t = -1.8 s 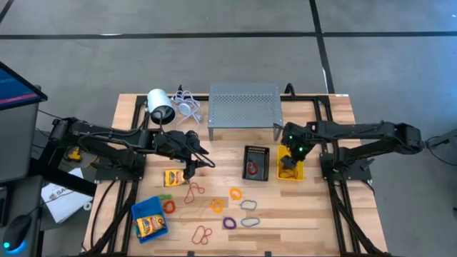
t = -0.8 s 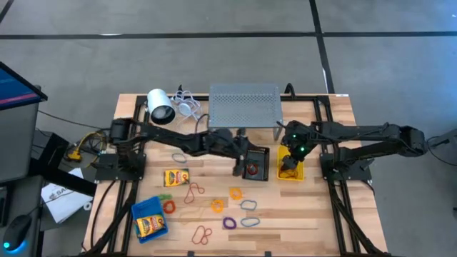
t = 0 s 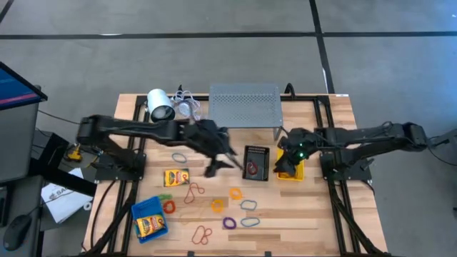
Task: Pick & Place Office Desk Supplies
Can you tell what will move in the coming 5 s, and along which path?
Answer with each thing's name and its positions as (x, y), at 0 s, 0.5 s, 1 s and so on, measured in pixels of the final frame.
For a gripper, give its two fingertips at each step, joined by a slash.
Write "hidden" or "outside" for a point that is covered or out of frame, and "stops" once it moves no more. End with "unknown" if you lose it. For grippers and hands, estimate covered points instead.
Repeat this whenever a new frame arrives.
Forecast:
robot's left gripper: (236, 156)/(234, 167) (205, 161)/(205, 172) (206, 165)/(206, 175) stops
robot's right gripper: (273, 172)/(275, 166) (265, 187)/(264, 182) (258, 206)/(258, 198) (252, 213)/(253, 204) (249, 209)/(249, 203) (251, 214)/(251, 207) (250, 211)/(251, 203) (250, 212)/(251, 201) (249, 214)/(250, 202) (249, 209)/(250, 202) (251, 204)/(251, 204)

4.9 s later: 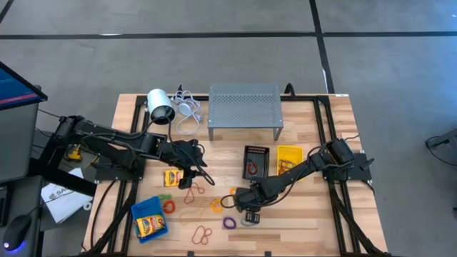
robot's left gripper: (207, 167)/(206, 175) (207, 167)/(206, 175) (207, 167)/(206, 175) (207, 167)/(206, 175) (207, 167)/(206, 175) (209, 166)/(208, 174) (211, 166)/(210, 174) (212, 166)/(211, 174) (214, 163)/(213, 171) (215, 161)/(215, 169) (226, 175)/(224, 186)
robot's right gripper: (250, 204)/(251, 204) (252, 202)/(252, 202) (251, 191)/(251, 191) (273, 164)/(273, 164) (288, 158)/(288, 158) (291, 160)/(291, 160) (287, 166)/(289, 163) (287, 166)/(294, 158) (283, 165)/(288, 159) (283, 163)/(287, 158) (275, 162)/(278, 157)

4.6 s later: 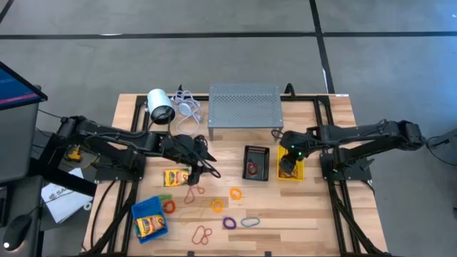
orange hair tie: (236, 193) (236, 193) (236, 193) (236, 193) (236, 193) (236, 193) (235, 188) (237, 176) (249, 163) (254, 166) (255, 166)
robot's left gripper: (216, 162)/(216, 171) (227, 178)/(225, 188) (232, 188)/(228, 198) (235, 192)/(231, 202) (234, 191)/(230, 200) (233, 194)/(231, 197) (230, 193)/(229, 194) (237, 173)/(237, 173) (248, 164)/(248, 164) (251, 168)/(251, 168) (252, 168)/(252, 168)
robot's right gripper: (281, 163)/(285, 157) (275, 163)/(278, 158) (273, 163)/(276, 158) (272, 164)/(275, 158) (271, 163)/(274, 158) stops

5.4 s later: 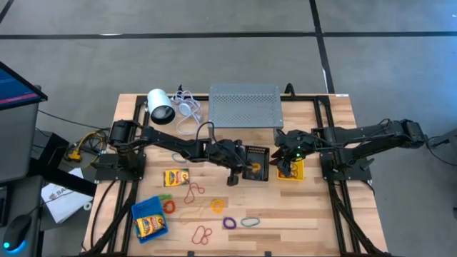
orange hair tie: (217, 206) (217, 206) (217, 206) (217, 206) (217, 206) (217, 206) (221, 196) (225, 184) (230, 173) (233, 171) (233, 171)
robot's left gripper: (251, 167)/(251, 170) (246, 163)/(245, 174) (219, 186)/(217, 194) (217, 195)/(215, 203) (219, 198)/(216, 206) (219, 199)/(217, 206) (218, 200)/(218, 203) (220, 196)/(220, 196) (228, 168)/(228, 168) stops
robot's right gripper: (269, 163)/(271, 158) (269, 163)/(271, 158) (268, 163)/(270, 157) (265, 169)/(266, 163) (261, 175)/(262, 169) (258, 178)/(259, 171) (257, 177)/(258, 171) (253, 177)/(254, 171) (239, 177)/(239, 171) (233, 174)/(234, 168) (234, 171)/(234, 170)

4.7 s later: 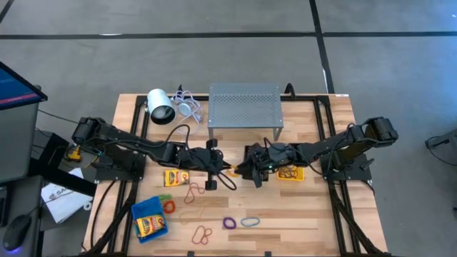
orange hair tie: (233, 171) (233, 171) (241, 169) (248, 167) (254, 165) stops
robot's left gripper: (231, 167)/(231, 167) (232, 166)/(232, 167) (232, 159)/(232, 165) (223, 159)/(224, 169) stops
robot's right gripper: (234, 172)/(234, 169) (234, 171)/(234, 171) (238, 165)/(238, 165) (253, 160)/(253, 160) (256, 165)/(256, 165) (255, 165)/(256, 163) (255, 169)/(257, 164) (253, 168)/(257, 161) (255, 170)/(258, 163) (253, 170)/(255, 164) (252, 169)/(254, 164)

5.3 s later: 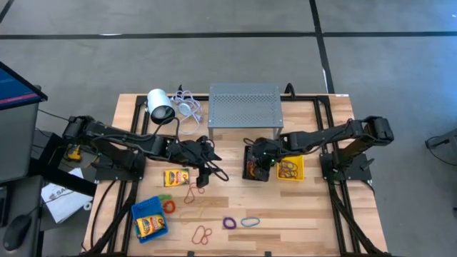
purple hair tie: (229, 223) (229, 223) (229, 223) (230, 223) (231, 223) (231, 222) (233, 217) (228, 198) (224, 160) (222, 152) (222, 151)
robot's left gripper: (221, 160)/(222, 170) (221, 169)/(220, 179) (226, 203)/(222, 212) (227, 214)/(220, 221) (231, 222)/(224, 229) (229, 221)/(224, 226) (229, 220)/(228, 220) (225, 202)/(225, 202) (219, 160)/(219, 160) (217, 157)/(217, 157) (218, 155)/(218, 155)
robot's right gripper: (254, 168)/(255, 163) (250, 185)/(251, 181) (249, 174)/(249, 169) (251, 168)/(251, 164) (252, 178)/(252, 173) (253, 180)/(253, 175) (253, 181)/(253, 175) (252, 181)/(252, 175) (244, 171)/(243, 164) (238, 160)/(237, 149) (234, 154)/(234, 141)

